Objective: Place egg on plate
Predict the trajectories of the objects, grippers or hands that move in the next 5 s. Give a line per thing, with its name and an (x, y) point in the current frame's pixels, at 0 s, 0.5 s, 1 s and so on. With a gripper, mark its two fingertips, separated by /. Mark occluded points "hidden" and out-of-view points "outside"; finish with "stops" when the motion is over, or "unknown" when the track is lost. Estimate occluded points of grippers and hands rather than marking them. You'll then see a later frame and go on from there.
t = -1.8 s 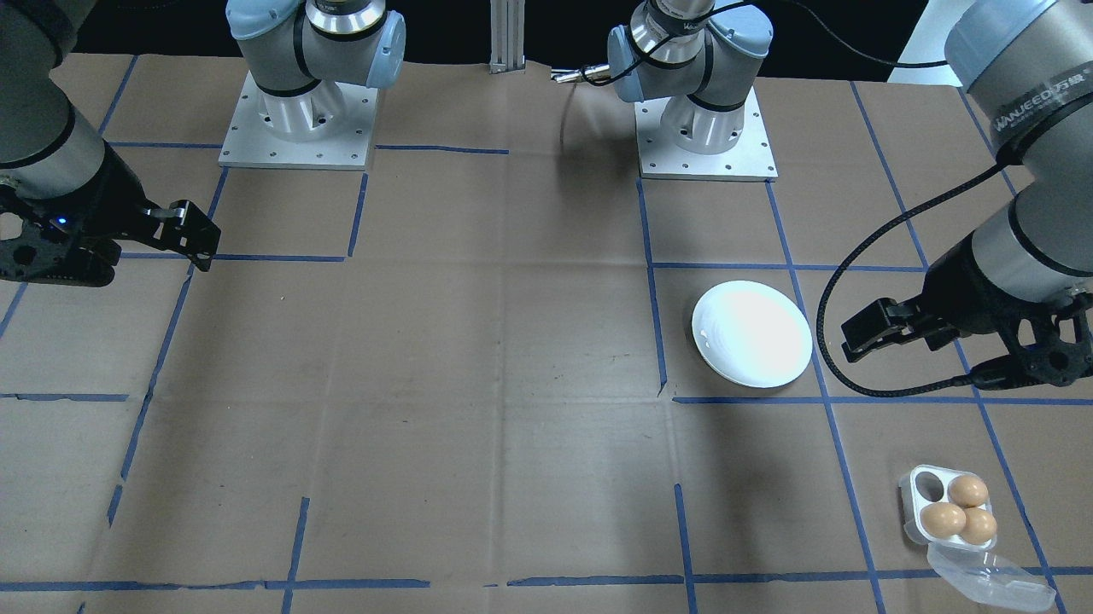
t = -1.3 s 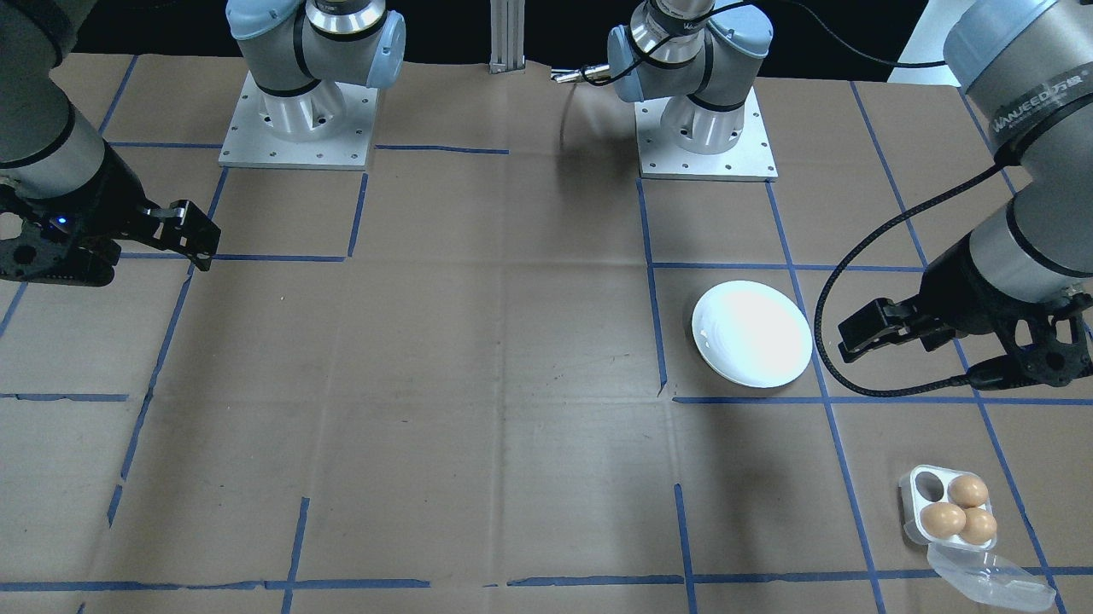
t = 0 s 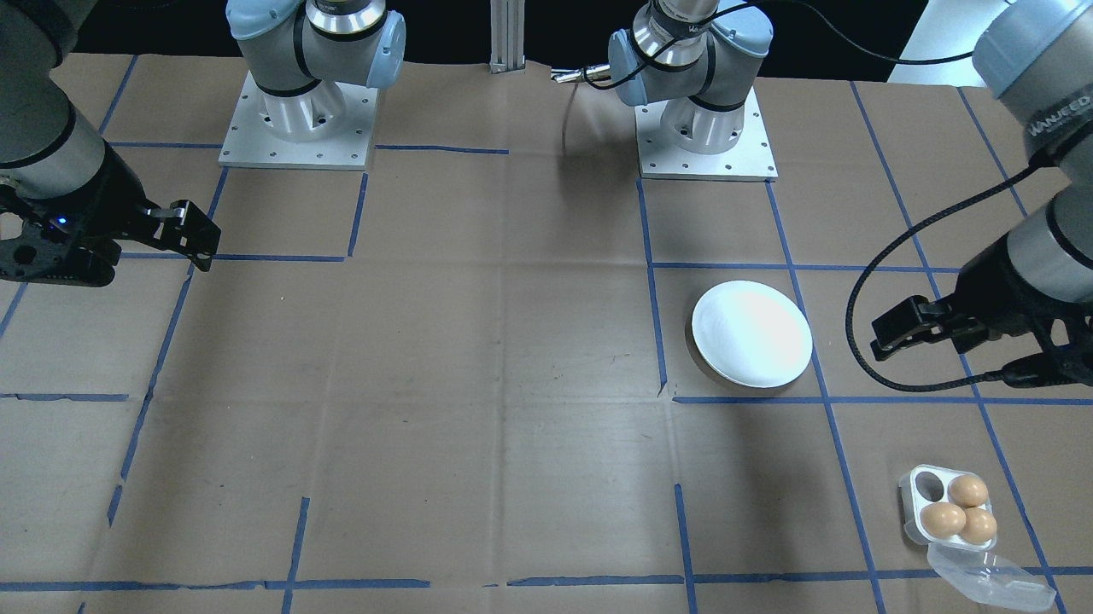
brown egg: (968, 491) (968, 491) (968, 491) (969, 492) (969, 493) (970, 494) (972, 491) (977, 483) (983, 476) (912, 403) (826, 319)
robot's left gripper: (952, 346)/(876, 354) (1020, 410)/(948, 411) (1036, 478)/(968, 472) (1002, 487)/(944, 479) (994, 492)/(941, 485) (982, 494)/(950, 490) (981, 493)/(955, 490) (974, 492)/(967, 491) (982, 479)/(978, 478) (935, 408)/(931, 408) (822, 318)/(818, 318)

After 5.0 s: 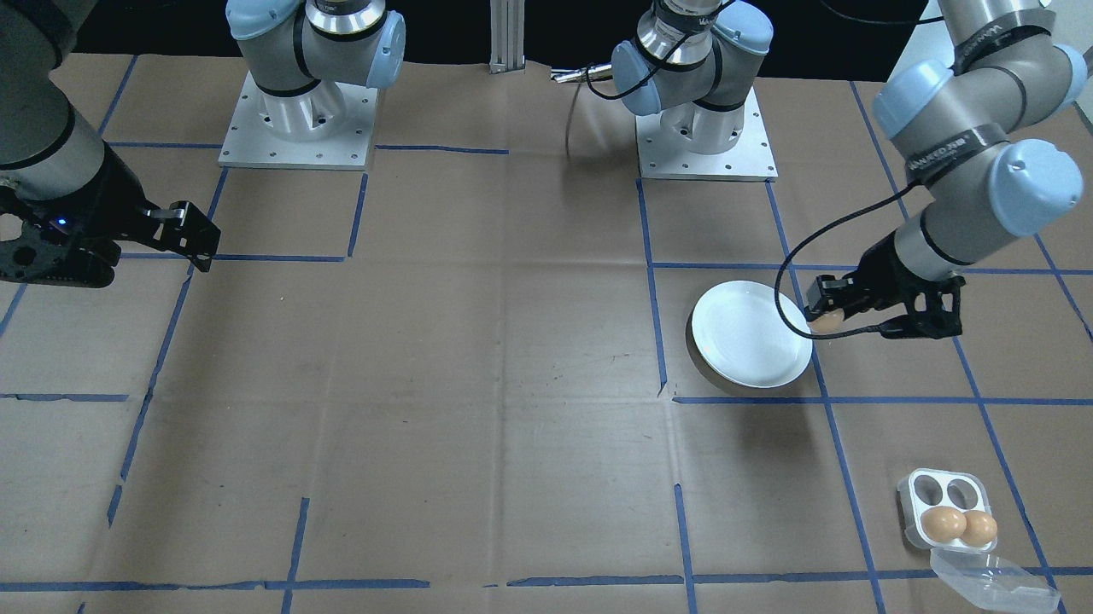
brown egg: (827, 319) (806, 329) (786, 339) (784, 338) (791, 332) stops
robot's left gripper: (827, 320)/(823, 320) (800, 313)/(756, 313) (803, 319)/(756, 319) (860, 357)/(807, 354) (940, 414)/(881, 392) (988, 469)/(936, 429) (994, 517)/(952, 468) (1008, 539)/(967, 487) (1004, 546)/(967, 498) (998, 552)/(962, 504) (987, 548)/(959, 511)

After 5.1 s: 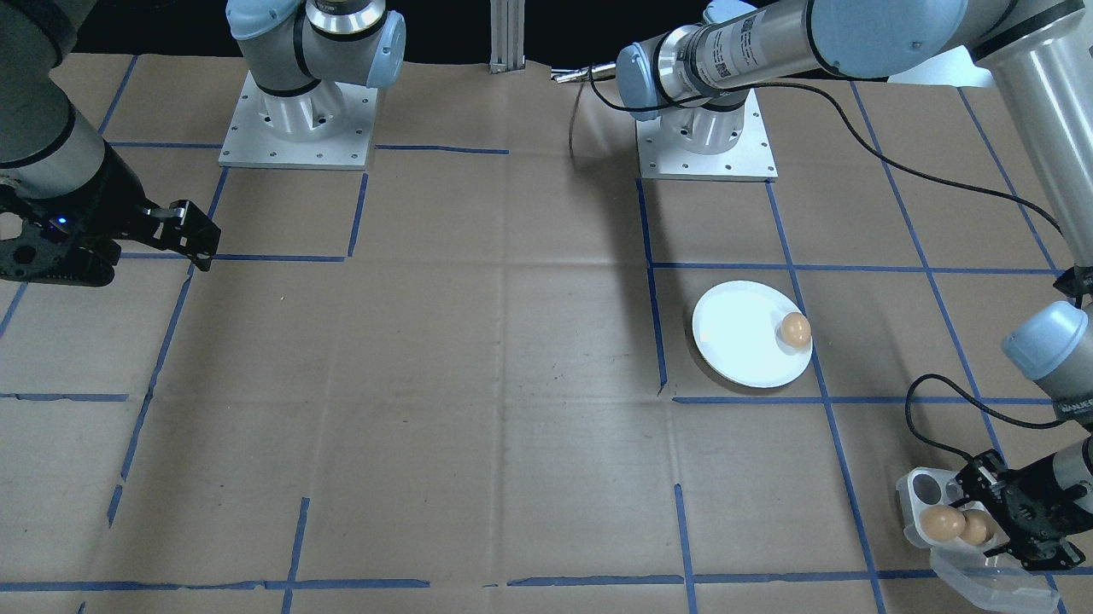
brown egg: (977, 529) (977, 529) (985, 516) (958, 459) (908, 416) (838, 392) (767, 367) (736, 359) stops
robot's left gripper: (981, 543)/(961, 517) (977, 529)/(976, 528) (986, 518)/(986, 518) (976, 465)/(976, 465) (875, 375)/(875, 374) (795, 348)/(756, 325) (785, 343)/(733, 318) (855, 372)/(794, 351) (945, 437)/(881, 427) (975, 496)/(915, 498) (973, 517)/(919, 521)

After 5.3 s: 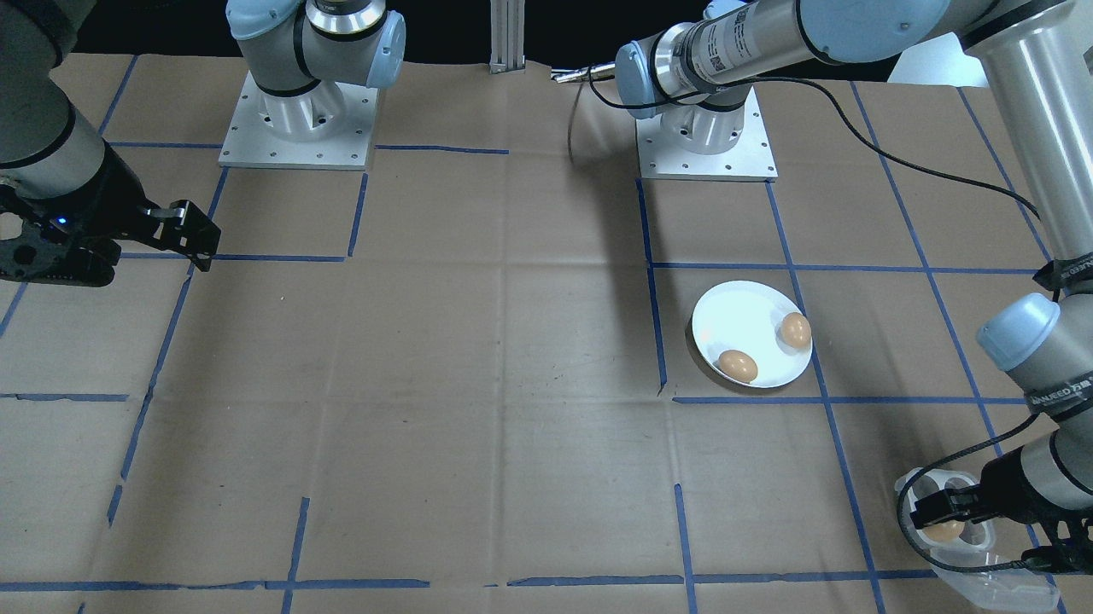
brown egg: (943, 524) (946, 525) (948, 525) (949, 525) (933, 498) (913, 463) (889, 429) (845, 398) (802, 368) (770, 345) (775, 347)
robot's left gripper: (966, 519)/(919, 523) (970, 526)/(929, 530) (970, 530)/(930, 533) (955, 532)/(938, 533) (950, 531)/(950, 531) (950, 503)/(950, 503) (864, 413)/(864, 413) (786, 337)/(782, 337) (793, 324)/(748, 329) (806, 319)/(754, 324) (833, 303)/(768, 304)

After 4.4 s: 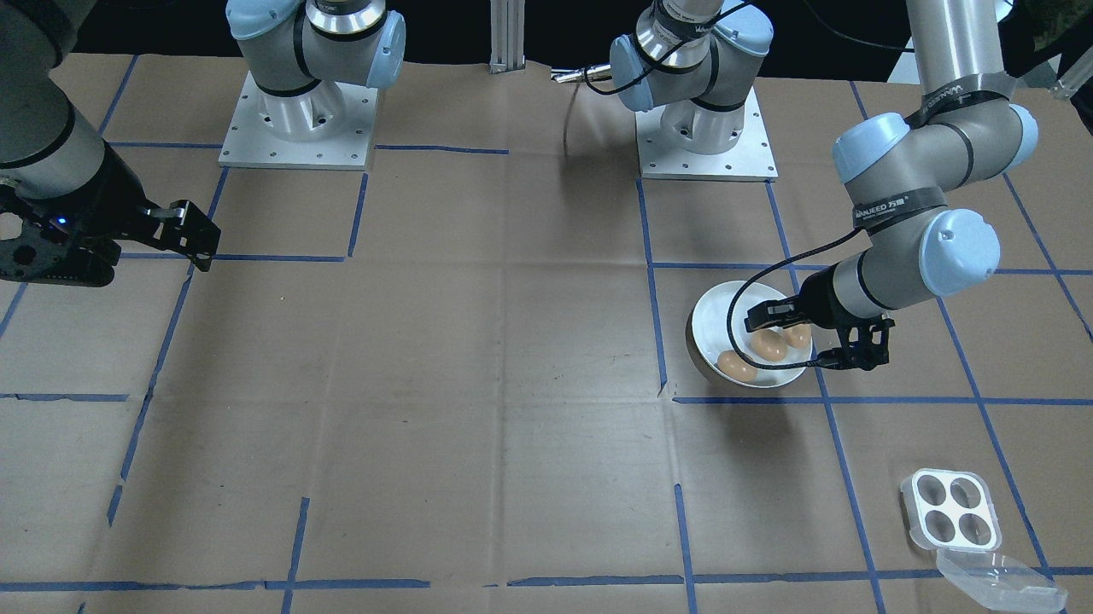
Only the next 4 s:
robot's left gripper: (799, 320)/(750, 325) (829, 308)/(767, 310) (841, 279)/(760, 271) (815, 268)/(727, 250) (813, 261)/(725, 255) (809, 246)/(723, 239) stops

